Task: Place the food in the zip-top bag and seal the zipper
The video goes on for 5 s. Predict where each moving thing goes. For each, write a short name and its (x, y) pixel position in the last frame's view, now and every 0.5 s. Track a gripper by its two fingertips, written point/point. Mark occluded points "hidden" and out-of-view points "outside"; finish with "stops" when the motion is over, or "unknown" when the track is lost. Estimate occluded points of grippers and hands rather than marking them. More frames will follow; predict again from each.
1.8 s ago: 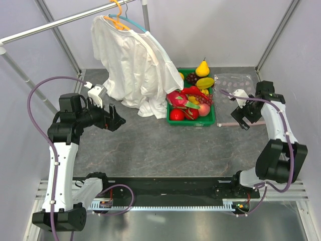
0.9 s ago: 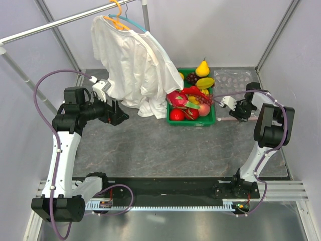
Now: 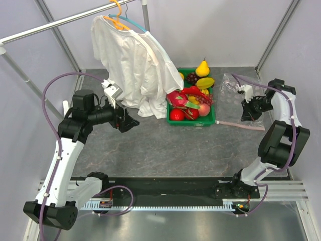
clear zip-top bag with pink zipper: (241, 101) (241, 101) (240, 100) (241, 98) (245, 100) (239, 109) (234, 118) (233, 122) stops
left gripper: (139, 123)/(137, 125) (145, 124)/(143, 126) (148, 124)/(146, 126) (148, 125)/(146, 127) (150, 126)/(148, 129) (183, 118)/(181, 121) (204, 115)/(202, 118) (196, 123)/(194, 125) (191, 124)/(189, 126) stops
right gripper: (241, 120)/(243, 121) (236, 123)/(241, 123) (233, 123)/(238, 123) (233, 122)/(236, 122) (234, 118)/(236, 119) (232, 111)/(234, 113) (230, 120)/(233, 122) (225, 152)/(234, 155) (221, 153)/(229, 157) (221, 149)/(229, 153) (221, 146)/(229, 149)

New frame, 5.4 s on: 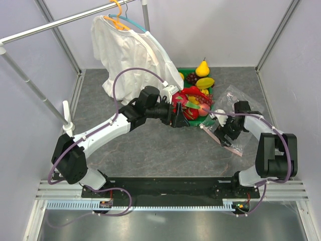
clear zip-top bag with pink zipper: (233, 119) (234, 117) (237, 115) (239, 114) (243, 115) (245, 118) (242, 115) (241, 116) (241, 117) stops
left gripper: (191, 124)/(189, 126) (191, 125)/(189, 127) (191, 125)/(189, 127) (190, 126)/(188, 128) (190, 125)/(188, 127) (198, 125)/(196, 127) (217, 128)/(215, 130) (225, 131)/(223, 134) stops
right gripper: (222, 144)/(229, 146) (225, 142)/(230, 144) (225, 140)/(229, 142) (220, 137)/(226, 139) (225, 129)/(228, 131) (230, 119)/(232, 121) (228, 105)/(229, 107) (230, 104)/(231, 106) (230, 106)/(231, 108) (230, 107)/(231, 109) (229, 109)/(230, 111)

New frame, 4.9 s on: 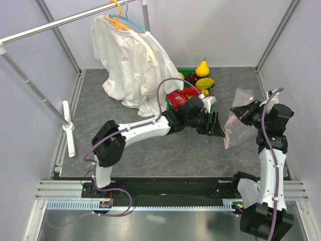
clear zip-top bag with pink zipper: (241, 118) (238, 119) (235, 121) (235, 122) (235, 122) (235, 122) (234, 122) (232, 124) (233, 122) (233, 122) (230, 123)
left gripper: (225, 135)/(223, 137) (224, 128)/(223, 131) (223, 123)/(222, 126) (221, 122)/(220, 123) (222, 120)/(221, 122) (222, 120)/(221, 122) (220, 122)/(219, 124) (216, 125)/(215, 127) (220, 123)/(219, 125) stops
right gripper: (230, 108)/(231, 110) (226, 110)/(227, 112) (222, 110)/(226, 114) (221, 112)/(230, 119) (221, 121)/(229, 128) (218, 125)/(227, 130) (224, 122)/(232, 128) (232, 116)/(238, 123) (220, 117)/(223, 120) (220, 119)/(223, 121) (217, 120)/(220, 122)

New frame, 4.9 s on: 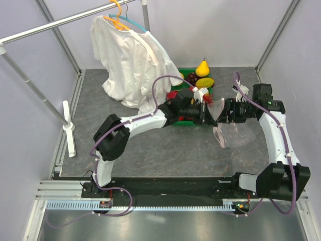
clear zip-top bag with pink zipper: (231, 125) (227, 118) (227, 117) (228, 116) (226, 117) (224, 118) (225, 112) (227, 104) (230, 105) (232, 97) (234, 98)
left gripper: (218, 125)/(217, 127) (216, 116)/(215, 118) (217, 116)/(216, 117) (211, 116)/(210, 117) (214, 114)/(213, 115) (218, 111)/(217, 112) (219, 108)/(218, 110) (225, 104)/(224, 105) (229, 104)/(228, 106) (229, 101)/(228, 103) (226, 103)/(225, 104)
right gripper: (217, 120)/(220, 123) (218, 118)/(219, 120) (218, 116)/(219, 118) (226, 112)/(227, 113) (225, 112)/(226, 114) (224, 106)/(227, 108) (232, 93)/(236, 94) (235, 90)/(238, 92) (235, 91)/(239, 93) (241, 95)/(243, 97) (241, 102)/(242, 104)

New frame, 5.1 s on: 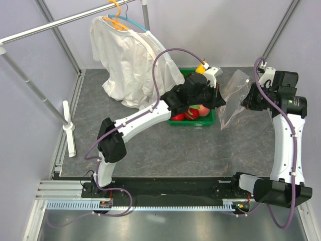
clear zip-top bag with pink zipper: (234, 98) (243, 98) (239, 109) (232, 109) (235, 111) (241, 117) (240, 123) (240, 121) (241, 120) stops
left gripper: (226, 103)/(225, 104) (223, 102)/(222, 104) (222, 114)/(221, 115) (217, 116)/(216, 118) (219, 119)/(218, 120) (220, 125)/(219, 127) (217, 119)/(213, 121) (205, 97)/(200, 102) (204, 94)/(199, 100) (204, 91)/(199, 96) (205, 85)/(201, 89)
right gripper: (241, 103)/(242, 105) (259, 103)/(260, 104) (251, 115)/(253, 116) (239, 115)/(241, 116) (245, 114)/(247, 116) (256, 116)/(257, 118) (247, 121)/(248, 123) (241, 119)/(242, 120) (240, 117)/(241, 119) (239, 116)/(240, 118) (237, 115)/(238, 116)

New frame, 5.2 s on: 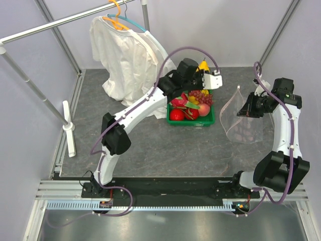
clear zip-top bag with pink zipper: (241, 117) (234, 116) (230, 117) (227, 118) (227, 117) (227, 116) (228, 115) (234, 110) (238, 108) (237, 114) (237, 116)
red toy lobster: hidden (213, 74) (229, 92) (229, 90) (227, 94) (228, 95) (230, 95) (236, 103) (240, 121) (237, 132) (236, 132)
left gripper: (206, 83)/(202, 87) (213, 77)/(210, 80) (231, 94)/(228, 98) (231, 93)/(228, 97) (228, 95)/(224, 98) (222, 96)/(218, 100) (218, 105)/(216, 108) (220, 104)/(219, 106) (221, 105)/(218, 106) (212, 106)/(206, 107) (192, 107)/(184, 109)
right gripper: (237, 114)/(238, 116) (230, 110)/(231, 112) (226, 109)/(227, 110) (224, 108)/(225, 109) (225, 105)/(226, 107) (227, 105)/(228, 107) (229, 106)/(230, 107) (239, 103)/(240, 105) (246, 105)/(247, 107) (242, 113)/(243, 114) (240, 111)/(241, 113)

